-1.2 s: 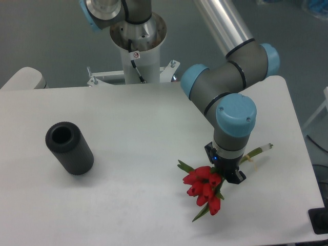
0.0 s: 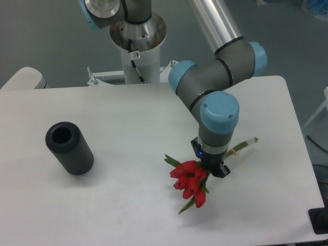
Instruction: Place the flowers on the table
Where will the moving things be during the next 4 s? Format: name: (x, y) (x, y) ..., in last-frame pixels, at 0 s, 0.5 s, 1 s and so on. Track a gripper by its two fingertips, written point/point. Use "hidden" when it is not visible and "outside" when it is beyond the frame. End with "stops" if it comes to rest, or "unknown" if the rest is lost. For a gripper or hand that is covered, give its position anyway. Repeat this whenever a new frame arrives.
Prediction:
bunch of red tulips: (205, 173) (192, 155) (176, 137) (169, 129) stops
gripper: (208, 170)/(208, 170) (195, 152)/(194, 152) (176, 136)/(176, 135) (168, 127)/(167, 123) (173, 134)/(162, 111) (181, 138)/(169, 116) (205, 154)/(191, 131) (230, 171)/(212, 147) (238, 185)/(219, 160)

